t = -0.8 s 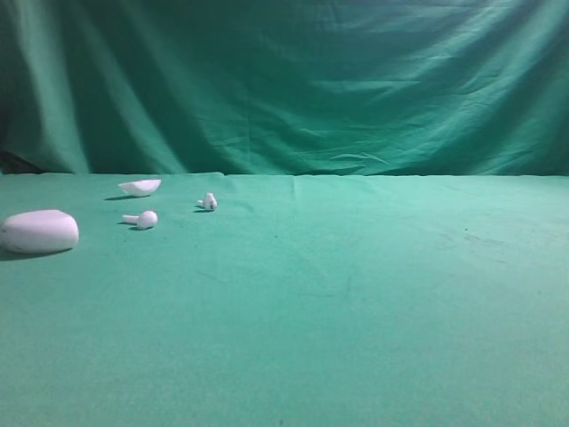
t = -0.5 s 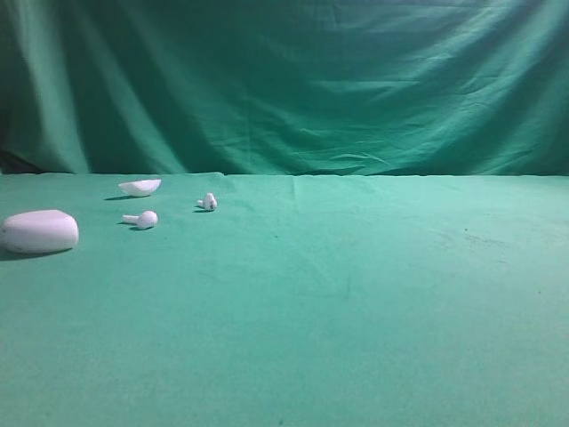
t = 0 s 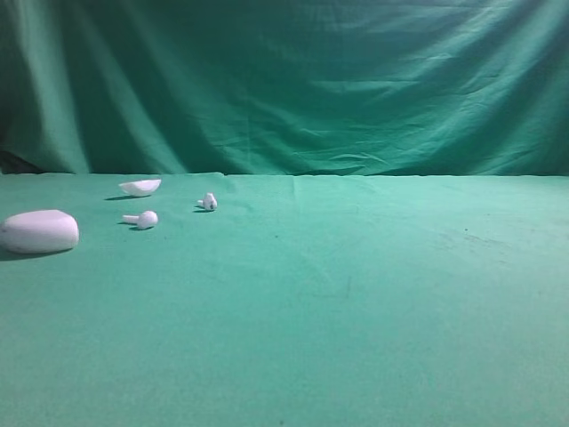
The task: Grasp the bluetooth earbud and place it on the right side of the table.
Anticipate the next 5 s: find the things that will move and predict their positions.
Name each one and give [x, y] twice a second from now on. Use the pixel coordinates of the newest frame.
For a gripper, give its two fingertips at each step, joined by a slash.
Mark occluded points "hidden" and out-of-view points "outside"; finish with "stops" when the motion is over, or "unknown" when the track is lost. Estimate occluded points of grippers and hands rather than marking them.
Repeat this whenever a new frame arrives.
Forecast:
white bluetooth earbud: [208, 202] [208, 202] [208, 202] [208, 202] [208, 202] [208, 202] [208, 202] [212, 194] [218, 170] [341, 43] [452, 9]
black two-finger gripper: outside outside outside outside [347, 49]/[363, 52] [231, 138]/[268, 138] [194, 193]/[240, 189] [198, 198]/[230, 195] [209, 175]/[225, 175] [332, 46]/[353, 47] [445, 12]/[469, 11]

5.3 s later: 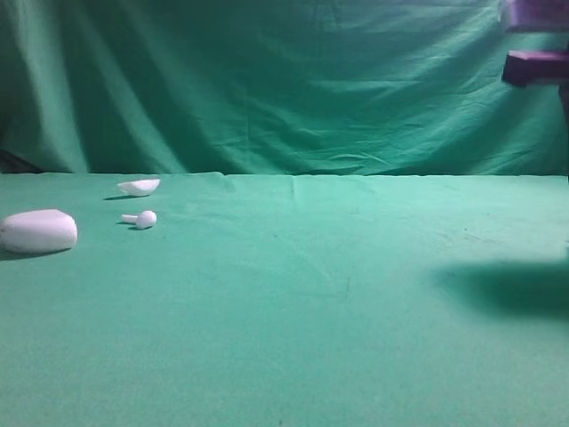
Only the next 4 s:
black two-finger gripper: outside [556, 232]/[567, 232] [531, 203]/[567, 203] outside outside outside outside outside outside

